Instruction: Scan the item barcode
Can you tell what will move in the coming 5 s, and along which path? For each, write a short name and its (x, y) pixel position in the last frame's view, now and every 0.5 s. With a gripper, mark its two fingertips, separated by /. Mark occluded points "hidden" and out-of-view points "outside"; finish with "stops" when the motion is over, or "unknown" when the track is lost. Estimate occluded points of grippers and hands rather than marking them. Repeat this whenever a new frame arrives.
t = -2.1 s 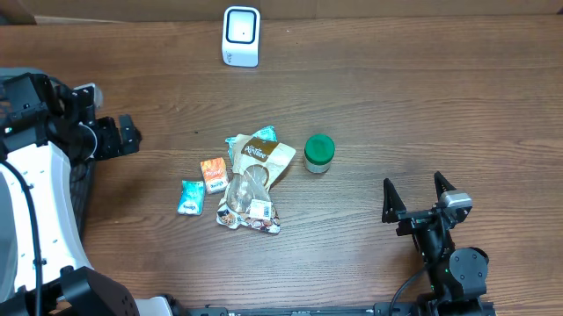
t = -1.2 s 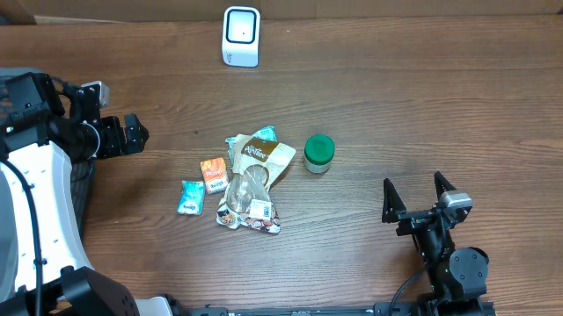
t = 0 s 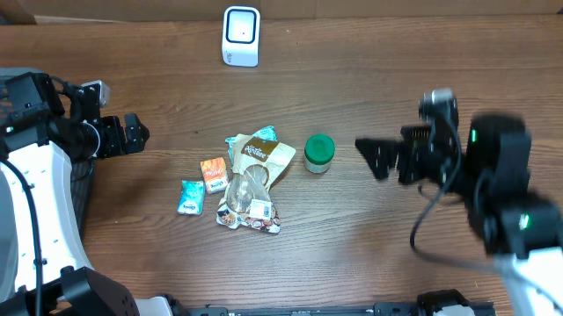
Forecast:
green-lidded jar: (318, 154) (318, 154) (318, 154) (318, 154) (318, 154) (318, 152) (317, 149) (316, 147) (315, 145) (306, 139) (304, 138)
robot's right gripper: (360, 140)/(399, 128) (344, 90)/(382, 88) (311, 103)/(348, 115) (309, 126)/(340, 140) (305, 139)/(337, 151) (311, 152)/(331, 156) (311, 154)/(327, 139) (294, 140)/(334, 132) (303, 143)/(341, 147) (294, 127)/(332, 130) (295, 129)/(327, 140)

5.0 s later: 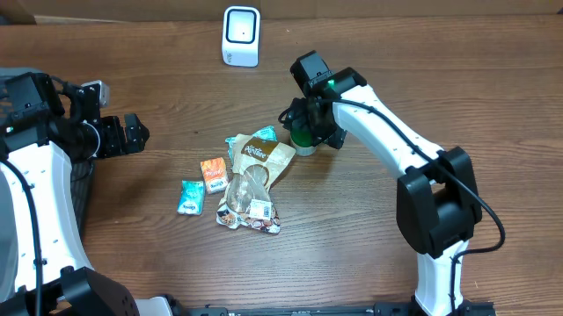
green-lidded jar: (304, 138) (309, 142) (326, 147) stops
robot's right gripper: (295, 129)/(327, 140) (301, 138)/(324, 138) (319, 154)/(329, 127) (308, 122)/(345, 103) (317, 106)/(360, 108) (318, 105)/(360, 109) (326, 102)/(368, 107) (331, 100)/(373, 106) (309, 119)/(349, 122) (307, 126)/(347, 133) (308, 133)/(347, 141)

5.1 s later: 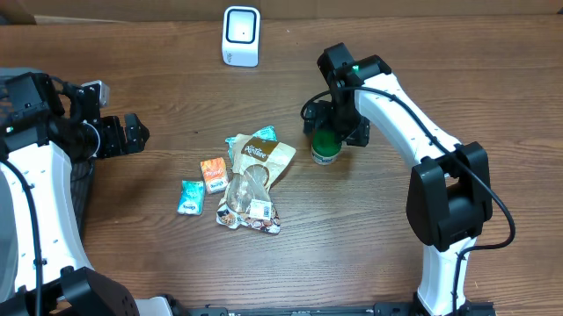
green-lidded jar: (326, 146) (326, 146) (324, 128) (325, 140) (317, 136) (325, 130) (325, 130) (325, 130) (325, 130) (322, 130) (306, 111)
robot's right gripper: (310, 135)/(347, 143) (318, 140)/(341, 142) (317, 132)/(333, 118) (321, 147)/(328, 126) (312, 132)/(332, 124) (313, 134)/(344, 128) (307, 126)/(343, 118) (310, 124)/(340, 117) (313, 128)/(343, 121) (315, 131)/(337, 126) (276, 99)/(291, 93)

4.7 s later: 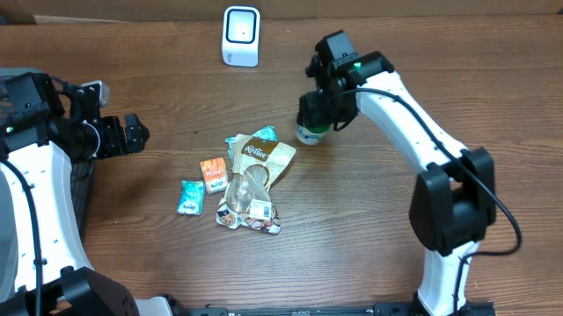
green-lidded jar: (314, 126) (301, 102) (290, 62) (286, 24) (259, 11) hidden hidden (249, 5) (263, 19) (290, 47) (333, 86)
robot's right gripper: (302, 121)/(324, 117) (288, 88)/(293, 84) (292, 73)/(306, 70) (253, 5)/outside (251, 27)/(266, 9) outside (243, 13)/outside (245, 17)/outside (245, 17)/outside (243, 13)/outside (332, 97)/(355, 89)

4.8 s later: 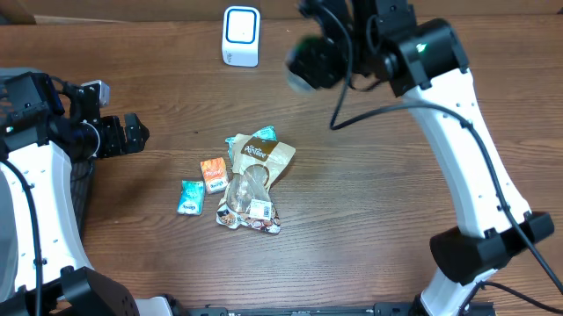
green-lidded jar: (306, 64) (374, 120) (396, 132) (398, 131) (398, 131) (398, 131) (398, 131) (398, 131) (398, 131) (398, 131) hidden
beige and brown snack pouch: (254, 183) (254, 183) (254, 183) (254, 183) (254, 183) (250, 187) (239, 194) (249, 191) (272, 180) (296, 169) (312, 167)
small teal tissue pack: (191, 197) (191, 197) (191, 197) (191, 197) (191, 197) (189, 198) (185, 200) (182, 202) (180, 203) stops
robot's right gripper: (296, 67)/(318, 51) (368, 117)/(390, 115) (380, 121)/(420, 121) (357, 91)/(394, 100) (280, 153)/(303, 153) (270, 155)/(293, 155) (249, 169)/(270, 168) (245, 171)/(268, 173) (242, 175)/(245, 175) (290, 147)/(290, 147) (320, 148)/(330, 151)

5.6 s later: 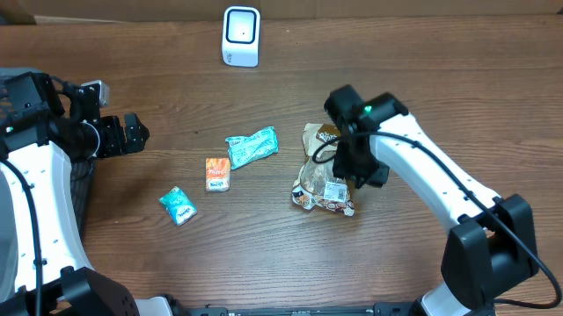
beige and brown snack pouch: (325, 170) (310, 180) (307, 178) (303, 177) (297, 189) (295, 189) (291, 190) (280, 193) (271, 197) stops
robot's left gripper: (106, 141)/(148, 133) (106, 141)/(148, 133) (106, 141)/(148, 133) (106, 141)/(148, 133) (106, 141)/(148, 133) (106, 141)/(148, 133) (106, 141)/(148, 133) (106, 141)/(148, 133) (105, 140)/(147, 132) (121, 127)/(149, 112) (252, 156)/(253, 156)
robot's right gripper: (348, 180)/(369, 184) (330, 199)/(347, 201) (271, 185)/(287, 182) (312, 139)/(331, 140) (312, 188)/(332, 190) (311, 166)/(337, 167) (295, 185)/(318, 191) (285, 188)/(289, 189) (304, 183)/(304, 183) (324, 169)/(325, 169) (327, 166)/(331, 167)

